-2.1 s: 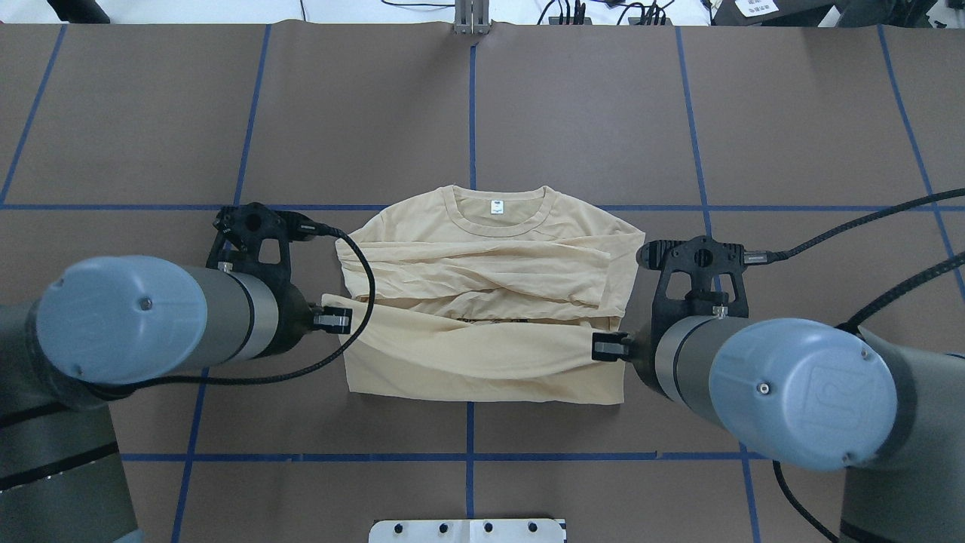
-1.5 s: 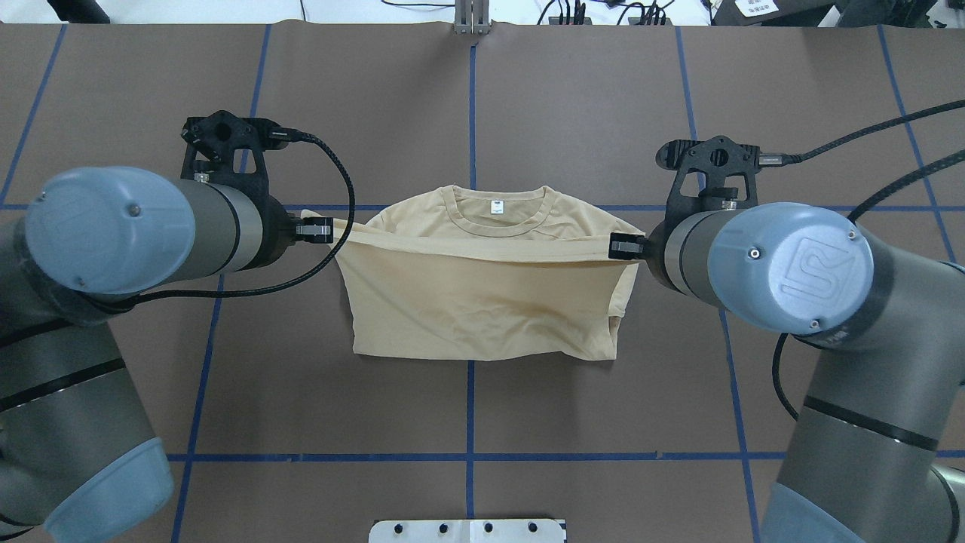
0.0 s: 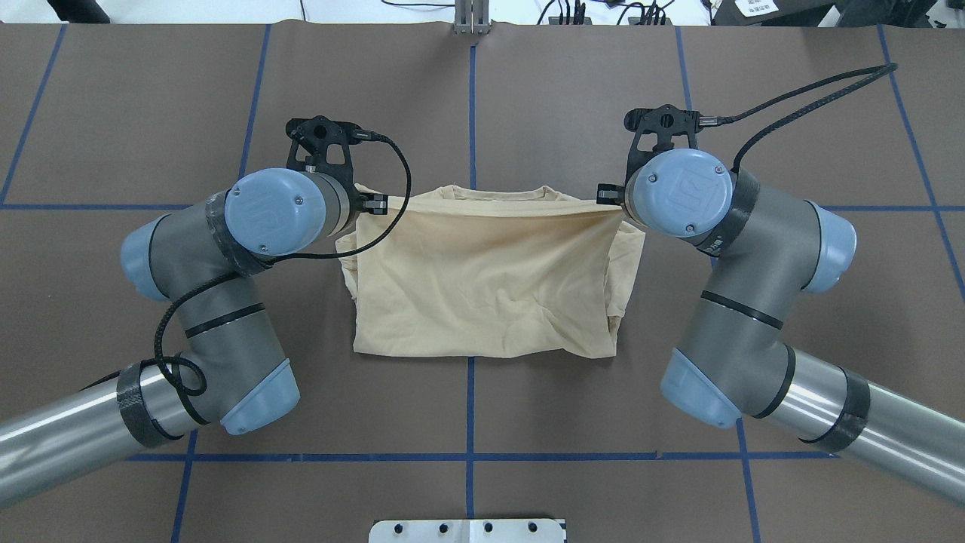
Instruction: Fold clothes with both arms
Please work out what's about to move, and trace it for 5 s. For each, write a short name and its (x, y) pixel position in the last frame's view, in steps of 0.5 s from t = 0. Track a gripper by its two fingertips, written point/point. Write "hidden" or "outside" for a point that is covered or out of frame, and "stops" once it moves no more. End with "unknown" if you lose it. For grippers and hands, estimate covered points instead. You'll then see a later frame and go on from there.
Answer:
cream printed long-sleeve shirt: (490, 276) (490, 276) (490, 276) (490, 276) (490, 276) (490, 276) (490, 276) (470, 270) (424, 256) (383, 213) (377, 207)
robot's left gripper: (356, 199)/(357, 199) (364, 186)/(368, 186) (334, 194)/(382, 201) (325, 269)/(379, 277) (354, 325)/(391, 331) (357, 329)/(387, 334) (360, 331)/(379, 334) (355, 314)/(356, 315) (286, 204)/(287, 204) (312, 93)/(313, 93) (267, 63)/(296, 76)
robot's right gripper: (637, 199)/(637, 199) (623, 193)/(638, 194) (606, 186)/(666, 188) (610, 187)/(672, 188) (610, 187)/(672, 189) (610, 187)/(672, 188) (611, 187)/(673, 188) (611, 188)/(673, 189) (610, 191)/(671, 192) (604, 195)/(665, 195) (569, 200)/(630, 204)

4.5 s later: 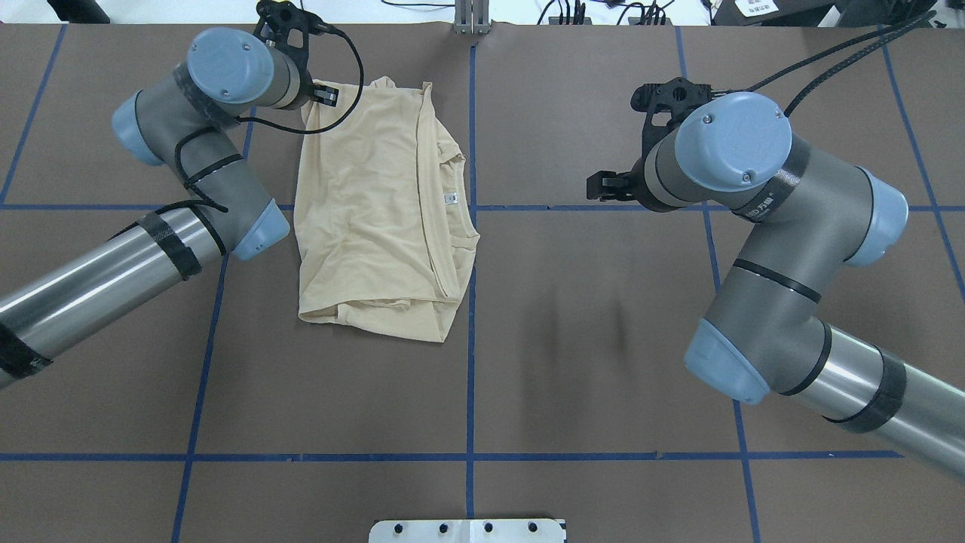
cream printed long-sleeve shirt: (381, 211) (377, 207) (377, 207) (377, 207) (377, 207) (377, 207) (377, 207) (383, 211) (415, 230) (451, 257) (469, 273)
robot's left gripper: (313, 91)/(314, 91) (264, 63)/(295, 77) (229, 71)/(278, 94) (227, 75)/(276, 97) (226, 80)/(275, 101) (226, 81)/(275, 103) (227, 82)/(275, 103) (227, 82)/(276, 103) (232, 87)/(281, 106) stops
robot's right gripper: (603, 195)/(664, 195) (565, 200)/(626, 204) (463, 201)/(516, 215) (454, 214)/(478, 221) (455, 223)/(476, 228) (453, 233)/(471, 238) (460, 237)/(468, 239) (471, 241)/(472, 241) (526, 267)/(526, 267) (565, 313)/(566, 313) (548, 315)/(570, 318)

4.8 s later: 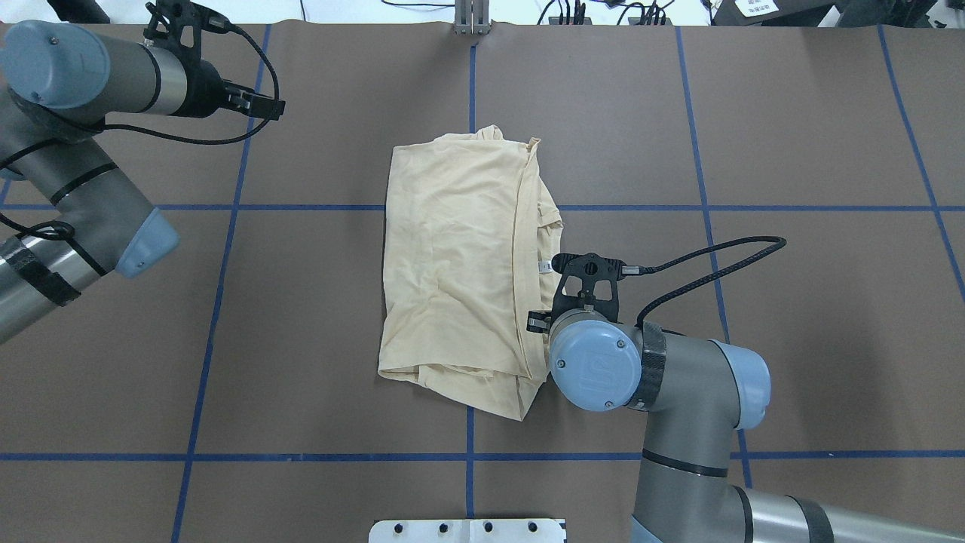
cream printed long-sleeve shirt: (469, 273) (469, 273) (470, 273) (470, 273) (470, 273) (471, 273) (478, 275) (483, 282) stops
robot's left gripper: (234, 88)/(283, 108) (234, 88)/(283, 108) (234, 88)/(283, 108) (234, 89)/(282, 108) (234, 89)/(282, 108) (234, 90)/(283, 109) (236, 93)/(285, 112) (236, 93)/(285, 113) (241, 94)/(289, 113) (306, 172)/(353, 185) (349, 299)/(400, 297)
robot's right gripper: (567, 319)/(569, 319) (515, 308)/(556, 312) (502, 342)/(559, 338) (514, 373)/(555, 363) (527, 373)/(550, 367) (549, 358)/(549, 358) (579, 368)/(580, 368) (578, 404)/(579, 404) (558, 374)/(593, 371) (547, 296)/(610, 292) (556, 279)/(619, 277)

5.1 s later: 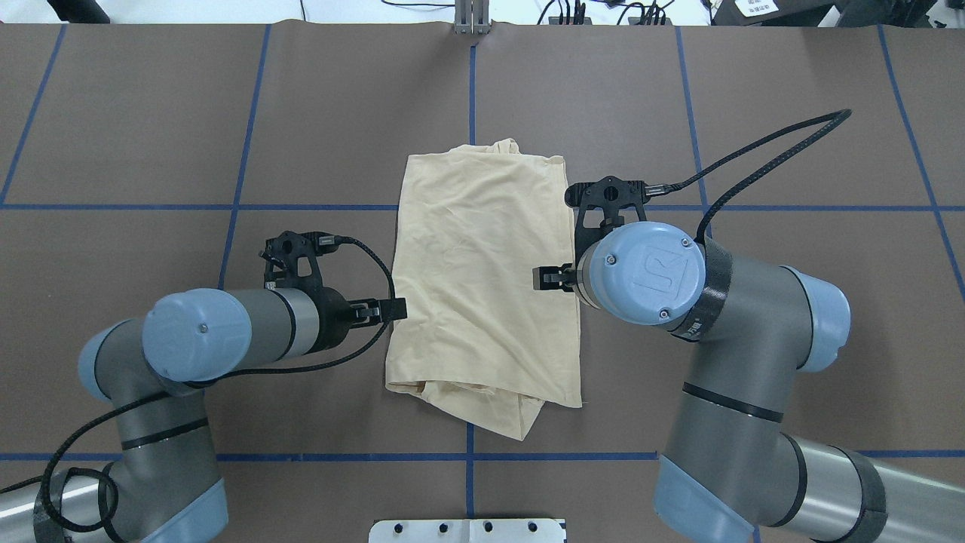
robot's left gripper: (351, 311)/(402, 306) (369, 368)/(413, 359) (387, 383)/(417, 377) (388, 384)/(419, 379) (384, 384)/(416, 379) (385, 384)/(415, 379) (400, 381)/(403, 381) stops
robot's right gripper: (556, 279)/(620, 277) (558, 279)/(622, 277) (561, 282)/(625, 279) (562, 282)/(626, 279) (563, 282)/(626, 279) (563, 282)/(626, 280) (563, 282)/(626, 280) (558, 298)/(621, 299) (541, 331)/(599, 341) (519, 356)/(561, 371) (518, 370)/(557, 385)

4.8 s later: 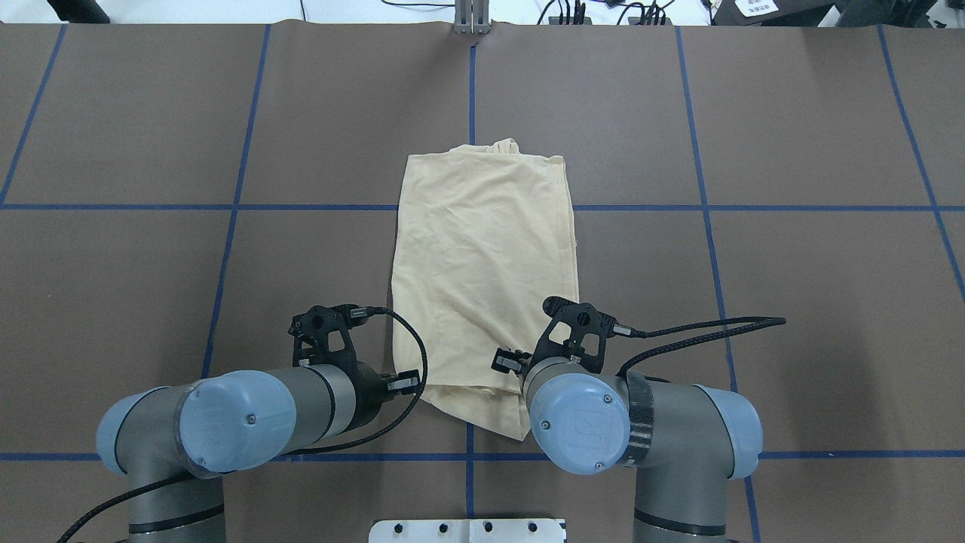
cream printed long-sleeve shirt: (485, 285) (485, 285) (485, 285) (485, 285) (485, 285) (485, 285) (485, 285) (491, 312) (498, 345) (504, 371) (501, 339)
robot's left gripper: (403, 382)/(404, 382) (404, 382)/(405, 381) (404, 382)/(405, 381) (405, 382)/(406, 381) (405, 382)/(406, 381) (405, 382)/(406, 381) (406, 381)/(407, 381) (412, 380)/(413, 380) (421, 446)/(422, 446) (412, 460)/(413, 460) (419, 373)/(421, 373)
robot's right gripper: (516, 368)/(557, 383) (520, 373)/(556, 388) (518, 383)/(553, 399) (518, 390)/(551, 404) (520, 393)/(550, 406) (527, 397)/(541, 403) (532, 395)/(534, 396) (530, 384)/(532, 385) (543, 459)/(545, 459) (555, 444)/(557, 445) (538, 353)/(540, 354)

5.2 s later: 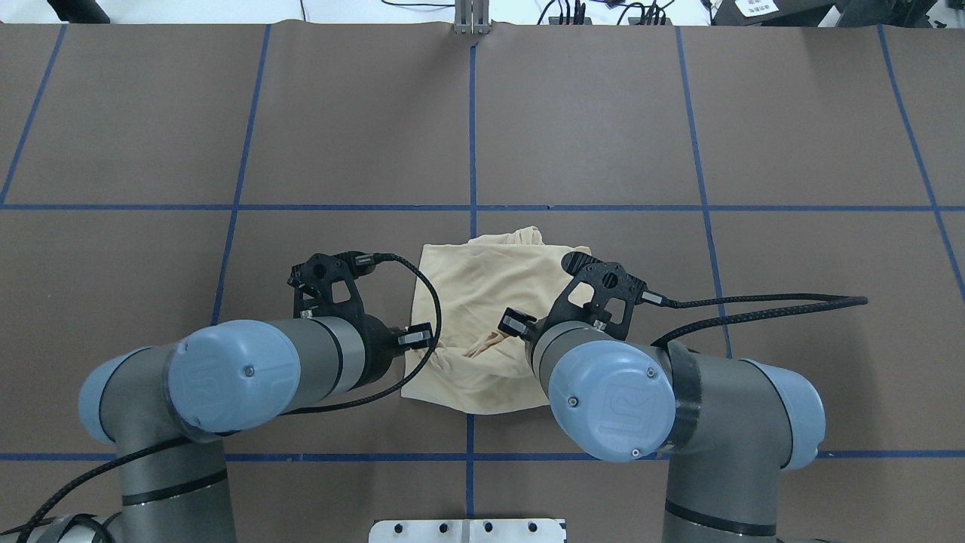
cream printed long-sleeve shirt: (501, 324) (499, 309) (501, 304) (501, 302) stops
robot's left gripper: (413, 338)/(415, 337) (403, 275)/(404, 275) (412, 249)/(413, 248) (411, 241)/(412, 241) (417, 240)/(420, 239) (365, 219)/(411, 223) (312, 205)/(368, 218) stops
robot's right gripper: (539, 329)/(541, 330) (536, 281)/(538, 282) (544, 256)/(546, 257) (553, 249)/(555, 250) (549, 248)/(553, 250) (506, 233)/(556, 248) (491, 270)/(541, 282) (499, 280)/(524, 285) (510, 216)/(527, 219) (506, 168)/(534, 173) (511, 173)/(564, 181)

